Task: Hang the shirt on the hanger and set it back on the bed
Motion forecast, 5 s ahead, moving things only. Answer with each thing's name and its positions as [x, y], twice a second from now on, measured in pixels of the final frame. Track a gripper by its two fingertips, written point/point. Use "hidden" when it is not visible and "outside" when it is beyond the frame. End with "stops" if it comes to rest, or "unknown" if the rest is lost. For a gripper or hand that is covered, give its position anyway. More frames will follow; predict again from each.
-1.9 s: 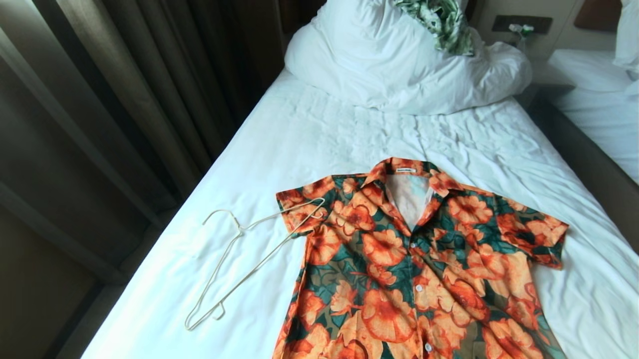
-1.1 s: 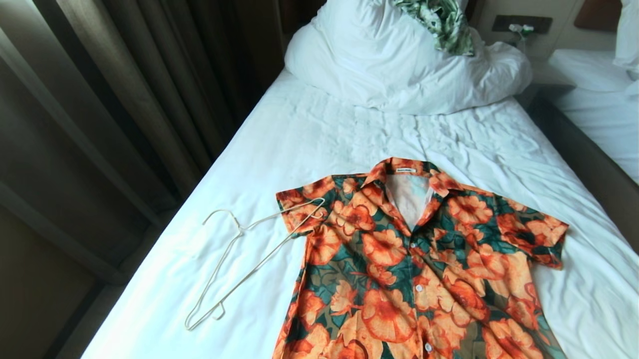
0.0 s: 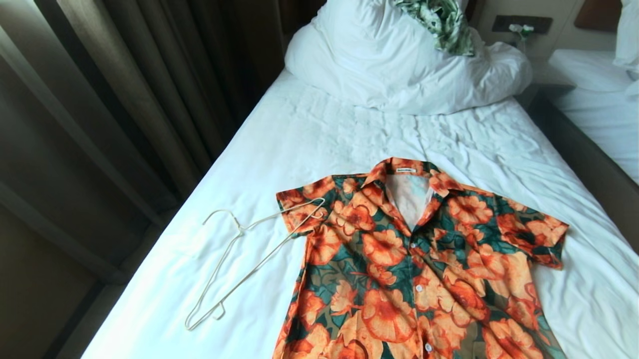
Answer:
robot's left gripper: outside [64, 339]/[65, 339] [147, 293]/[148, 293] [209, 272]/[209, 272] [222, 253]/[222, 253] [213, 256]/[214, 256] [208, 263]/[219, 259] [217, 266]/[234, 263] [221, 263]/[240, 261] [211, 262]/[232, 259] [235, 271]/[256, 270]

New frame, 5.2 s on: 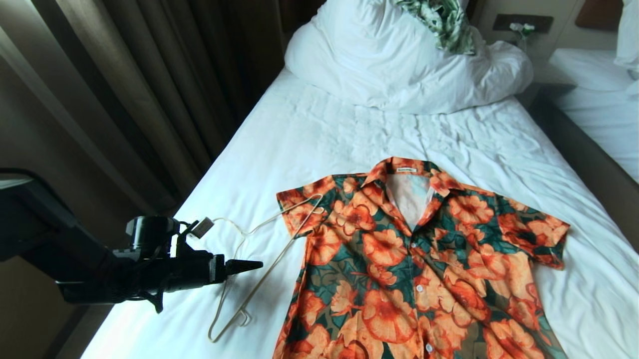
wire hanger: [258, 257] [265, 254] [266, 252] [267, 249] [270, 246] [281, 240] [291, 234] [300, 212] [305, 196] [306, 202] [297, 189]
robot's left gripper: [242, 273]/[263, 270] [253, 271]/[272, 264] [254, 269]/[271, 263] [261, 266]/[261, 266] [250, 254]/[250, 254] [240, 255]/[241, 255] [251, 274]/[251, 274] [258, 246]/[257, 247] [271, 227]/[271, 227] [296, 215]/[296, 215] [287, 201]/[288, 201]
robot's right gripper: outside outside outside outside outside outside outside outside outside [563, 212]/[564, 212] [494, 197]/[499, 200]

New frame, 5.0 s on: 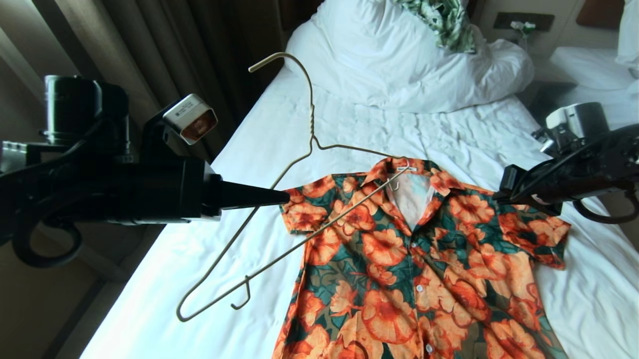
wire hanger: [297, 189] [289, 181] [288, 178] [289, 176] [291, 180] [293, 186] [307, 197] [321, 208] [334, 219] [356, 233] [379, 246]
orange floral shirt: [419, 274] [419, 274] [419, 274] [419, 274] [419, 273] [419, 270] [418, 268] [417, 266] [415, 264] [423, 266] [431, 268]
robot's left gripper: [287, 201]/[288, 201] [279, 190]/[279, 189] [278, 189]/[278, 188] [279, 186]/[279, 186] [280, 189]/[280, 188] [286, 194]/[287, 193] [294, 197]/[295, 197] [317, 219]/[317, 219] [321, 225]/[322, 225] [340, 262]/[340, 263] [362, 261]/[363, 261]
robot's right gripper: [494, 197]/[499, 200] [448, 179]/[472, 189] [425, 180]/[454, 195] [417, 175]/[445, 192] [427, 181]/[432, 184] [441, 167]/[441, 168] [442, 162]/[443, 162] [446, 145]/[447, 145] [450, 146]/[451, 146] [461, 149]/[462, 149] [492, 182]/[493, 182]

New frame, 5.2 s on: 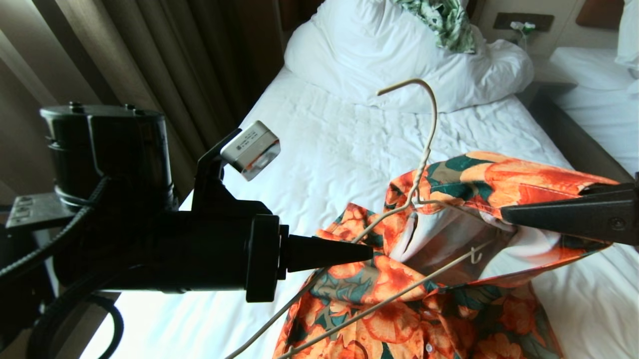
wire hanger: [387, 251] [400, 263] [415, 264] [425, 254] [427, 251] [423, 244] [411, 230] [399, 214] [386, 197] [381, 192] [381, 193]
orange floral shirt: [434, 269] [438, 280] [443, 275] [447, 267] [442, 277] [437, 279] [441, 275] [446, 270] [430, 276] [417, 283] [417, 283]
robot's left gripper: [368, 255]/[370, 255] [383, 263]/[385, 263] [394, 264]/[395, 264] [406, 249]/[408, 250] [408, 243]/[409, 243] [407, 239]/[409, 239] [390, 216]/[391, 216] [384, 209]/[385, 209] [367, 188]/[368, 188] stops
robot's right gripper: [505, 210]/[506, 209] [522, 266]/[523, 264] [521, 213]/[521, 212] [524, 162]/[525, 160] [478, 245]/[479, 243] [463, 255]/[464, 253] [508, 285]/[509, 282] [530, 323]/[533, 246] [601, 352]/[586, 247] [610, 320]/[597, 225] [533, 253]/[570, 211]

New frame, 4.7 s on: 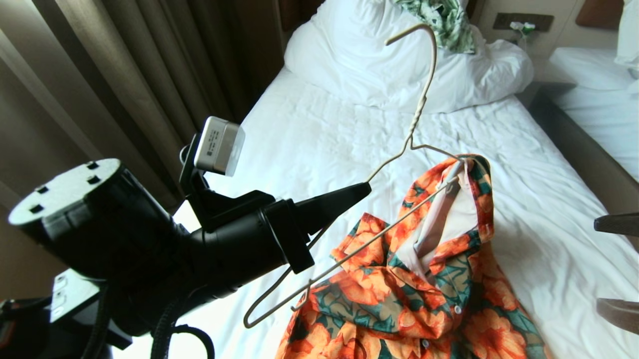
wire hanger: [381, 193] [381, 193] [380, 192] [379, 191] [379, 191] [379, 191] [379, 191] [379, 191] [382, 197] [392, 219] [400, 235]
robot's left gripper: [367, 190]/[368, 190] [367, 190]/[368, 190] [366, 189]/[367, 189] [366, 188]/[367, 188] [366, 188]/[367, 188] [366, 189]/[367, 189] [366, 189]/[367, 189] [366, 189]/[367, 189] [366, 190]/[367, 190] [389, 232]/[390, 232] [389, 229]/[390, 229]
robot's right gripper: [598, 305]/[596, 220] [506, 240]/[550, 209] [490, 227]/[533, 205] [516, 216]/[518, 215] [493, 216]/[515, 204] [483, 220]/[516, 205] [467, 221]/[502, 208] [464, 223]/[482, 216] [477, 215]/[477, 215] [494, 198]/[494, 198] [481, 181]/[481, 180]

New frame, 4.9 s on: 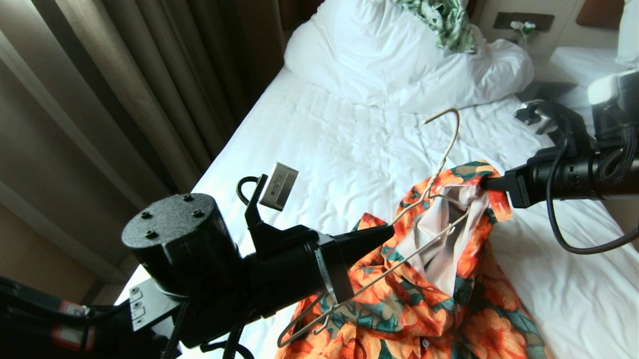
wire hanger: [400, 237] [396, 223] [394, 209] [395, 206] [393, 187] [385, 168] [386, 179] [390, 193] [395, 187] [395, 190] [394, 193]
orange floral shirt: [419, 283] [422, 276] [429, 266] [432, 264] [425, 258] [414, 250] [416, 251] [432, 245] [425, 250] [423, 253] [417, 257]
robot's left gripper: [389, 231]/[391, 231] [380, 212]/[382, 212] [372, 186]/[373, 186] [384, 209]/[385, 209] [381, 182]/[382, 182] [371, 160]/[372, 159] [370, 174]/[371, 174] [376, 189]/[377, 189] [381, 186]/[382, 186] [379, 183]/[380, 183] [382, 200]/[383, 200]
robot's right gripper: [484, 184]/[484, 184] [466, 171]/[466, 171] [484, 132]/[484, 132] [480, 124]/[480, 124] [467, 158]/[467, 157] [447, 174]/[448, 173] [463, 160]/[463, 159] [516, 191]/[516, 190] [484, 240]/[484, 239] [472, 244]/[472, 243] [471, 228]/[472, 227]

